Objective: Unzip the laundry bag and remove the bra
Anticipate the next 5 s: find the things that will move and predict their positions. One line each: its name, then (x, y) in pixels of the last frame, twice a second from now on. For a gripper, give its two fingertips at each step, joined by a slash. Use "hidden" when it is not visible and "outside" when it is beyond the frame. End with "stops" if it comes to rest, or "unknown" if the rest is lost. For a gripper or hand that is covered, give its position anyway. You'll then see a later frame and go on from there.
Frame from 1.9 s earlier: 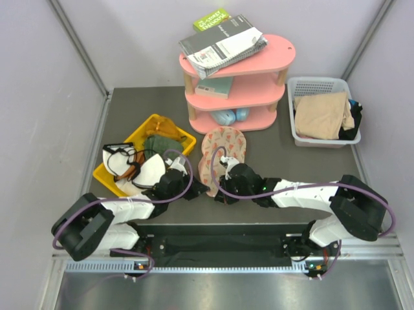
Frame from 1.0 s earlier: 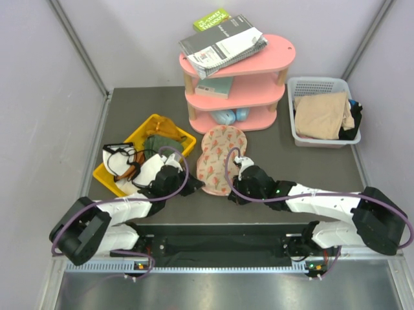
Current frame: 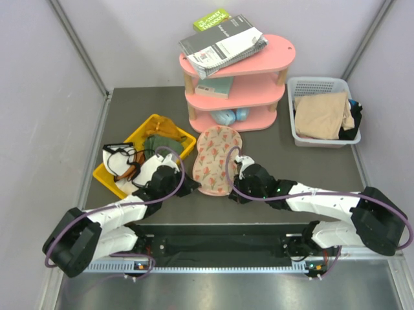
pink floral laundry bag: (217, 161) (216, 160) (215, 158) (214, 159) (219, 165) (222, 170) (226, 174) stops
robot's left gripper: (199, 184)/(199, 184) (198, 183)/(198, 183) (198, 183)/(198, 183) (199, 185)/(199, 185) (205, 191)/(205, 191) (208, 198)/(208, 198) (194, 192)/(211, 195) (170, 169)/(189, 166) (162, 167)/(180, 162) stops
robot's right gripper: (230, 196)/(230, 196) (241, 187)/(241, 187) (243, 184)/(244, 184) (243, 183)/(244, 182) (250, 188)/(250, 188) (253, 194)/(254, 194) (255, 195)/(269, 194) (221, 186)/(233, 179) (201, 195)/(209, 189) (210, 194)/(212, 192) (217, 186)/(217, 186)

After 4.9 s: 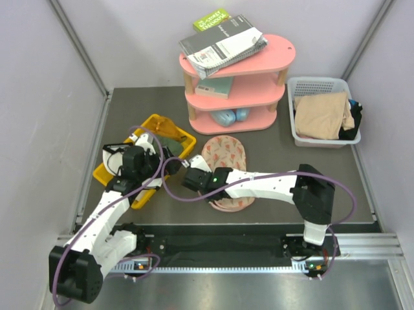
pink floral laundry bag: (226, 174) (229, 173) (241, 173) (248, 174) stops
dark red bra: hidden (227, 174) (227, 174) (227, 174) (227, 174) (227, 174) (227, 172) (216, 164) (184, 143) (155, 117) (149, 121)
robot's left gripper: (164, 167)/(181, 163) (167, 168)/(184, 165) (169, 170)/(186, 167) (177, 170)/(194, 169) (202, 172)/(218, 170) (213, 171)/(225, 168) (225, 169)/(225, 169) (223, 155)/(223, 155) (181, 124)/(181, 124) (148, 88)/(148, 88) (141, 91)/(141, 91)
robot's right gripper: (212, 192)/(212, 191) (251, 171)/(252, 171) (283, 170)/(283, 170) (278, 166)/(301, 169) (261, 167)/(282, 167) (260, 167)/(280, 167) (261, 168)/(281, 167) stops

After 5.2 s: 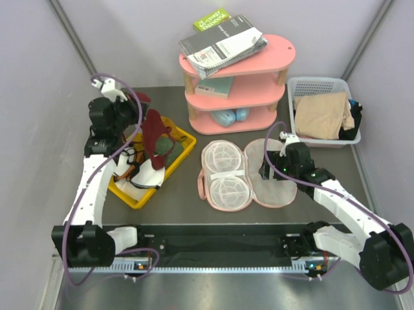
dark red bra: (150, 127) (156, 144) (152, 151) (147, 155) (144, 158) (142, 157) (140, 157) (138, 158) stops
robot's left gripper: (147, 104)/(147, 104) (156, 122)/(156, 122) (156, 139)/(156, 139) (146, 154)/(146, 154) (134, 163)/(148, 150) (129, 169)/(145, 155) (120, 170)/(139, 156) (136, 150)/(155, 142) (154, 143)/(174, 139) (156, 145)/(176, 142) (157, 145)/(177, 142)
robot's right gripper: (260, 171)/(280, 170) (259, 172)/(278, 170) (258, 172)/(277, 170) (258, 172)/(277, 171) (258, 173)/(277, 172) (258, 173)/(277, 171) (267, 168)/(287, 168) (285, 169)/(302, 172) (289, 170)/(300, 172) (291, 171)/(291, 171) (296, 157)/(296, 157)

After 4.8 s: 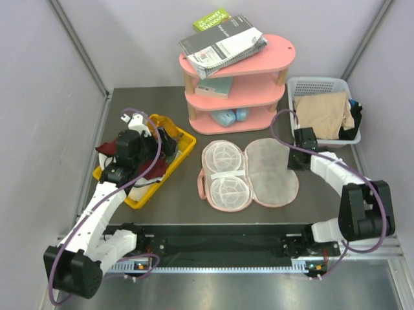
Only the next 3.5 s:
pink floral laundry bag: (250, 174) (263, 168) (261, 168) (250, 170) stops
robot's left gripper: (156, 145)/(176, 142) (157, 145)/(177, 142) (157, 145)/(177, 142) (158, 146)/(177, 143) (157, 146)/(177, 143) (152, 147)/(172, 143) (132, 147)/(151, 138) (119, 142)/(141, 134)
robot's right gripper: (292, 167)/(293, 167) (303, 148)/(303, 148) (287, 140)/(287, 140) (248, 159)/(248, 159) (235, 167)/(236, 167) (229, 166)/(248, 161) (275, 142)/(297, 145) (292, 138)/(316, 143)

